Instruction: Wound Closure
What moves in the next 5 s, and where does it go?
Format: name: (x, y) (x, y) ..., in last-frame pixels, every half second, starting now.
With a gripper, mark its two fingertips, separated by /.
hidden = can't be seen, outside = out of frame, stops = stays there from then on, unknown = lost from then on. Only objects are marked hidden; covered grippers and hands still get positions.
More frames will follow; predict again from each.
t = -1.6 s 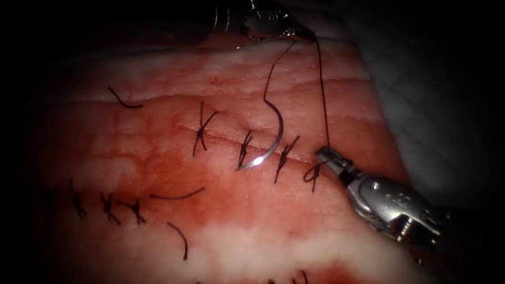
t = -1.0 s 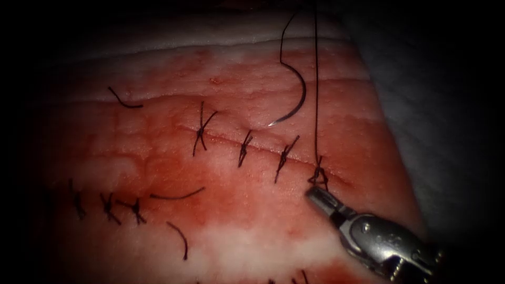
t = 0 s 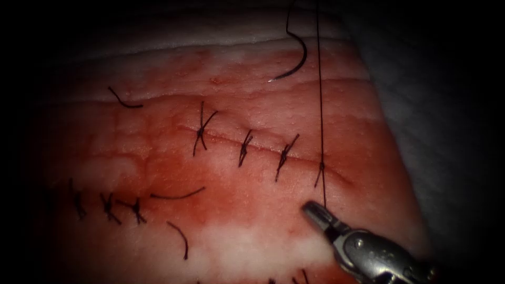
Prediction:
curved suture needle: (297, 60) (294, 66) (290, 73) (254, 72) (227, 76) (232, 75) (238, 82) (247, 94) (250, 102) (249, 101) (250, 66)
long black suture thread: (320, 80) (329, 82) (339, 83) (333, 80) (327, 80) (318, 80) (306, 80) (307, 80) (322, 74) (339, 59) (379, 39)
right gripper: (310, 202)/(304, 208) (337, 176)/(318, 197) (365, 151)/(331, 186) (344, 133)/(311, 164) (320, 121)/(286, 151) (312, 116)/(280, 145) (303, 116)/(271, 144) (299, 120)/(269, 148) (297, 125)/(279, 142) (300, 126)/(288, 139) (347, 128)/(318, 161)

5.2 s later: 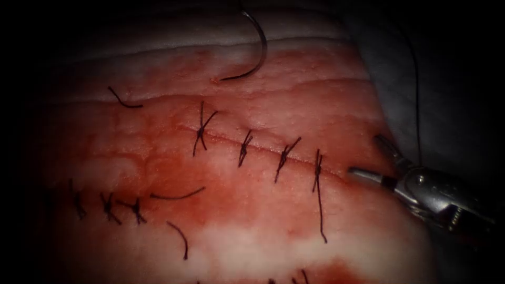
curved suture needle: (256, 50) (238, 44) (245, 60) stops
long black suture thread: (406, 43) (357, 43) (363, 12) (365, 29) (365, 35) stops
short black suture tail: (322, 215) (322, 215) (322, 215) (322, 215) (322, 215) (322, 215) (322, 215) (318, 216) (315, 206) stops
left gripper: outside outside (271, 33)/(269, 37) (268, 53)/(265, 100) (276, 127)/(268, 184) (295, 203)/(287, 241) (321, 221)/(313, 256) (338, 238)/(336, 246) (332, 216)/(331, 224) (336, 209)/(334, 218) (338, 215)/(337, 224)
right gripper: (376, 136)/(348, 170) (375, 157)/(346, 192) (380, 167)/(351, 204) (383, 169)/(355, 206) (392, 167)/(363, 203) (398, 164)/(368, 200) (396, 165)/(366, 201) (395, 165)/(366, 203) (351, 169)/(331, 210) (313, 165)/(305, 208) (296, 160)/(293, 193)

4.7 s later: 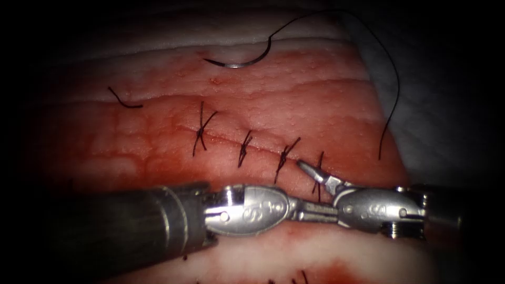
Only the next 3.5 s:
short black suture tail: (320, 204) (317, 207) (314, 210) (271, 222) (231, 221) (226, 216) (220, 209) (216, 204)
left gripper: (340, 211)/(339, 219) (337, 218)/(336, 227) (335, 225)/(333, 234) (292, 240)/(290, 249) (246, 238)/(244, 250) (225, 202)/(224, 227) (201, 143)/(199, 186) (181, 95)/(180, 154)
right gripper: (299, 162)/(297, 204) (293, 158)/(290, 186) (287, 154)/(284, 168) (308, 145)/(288, 188) (342, 146)/(321, 189) (348, 129)/(329, 175) (348, 102)/(332, 154) (349, 80)/(335, 136)

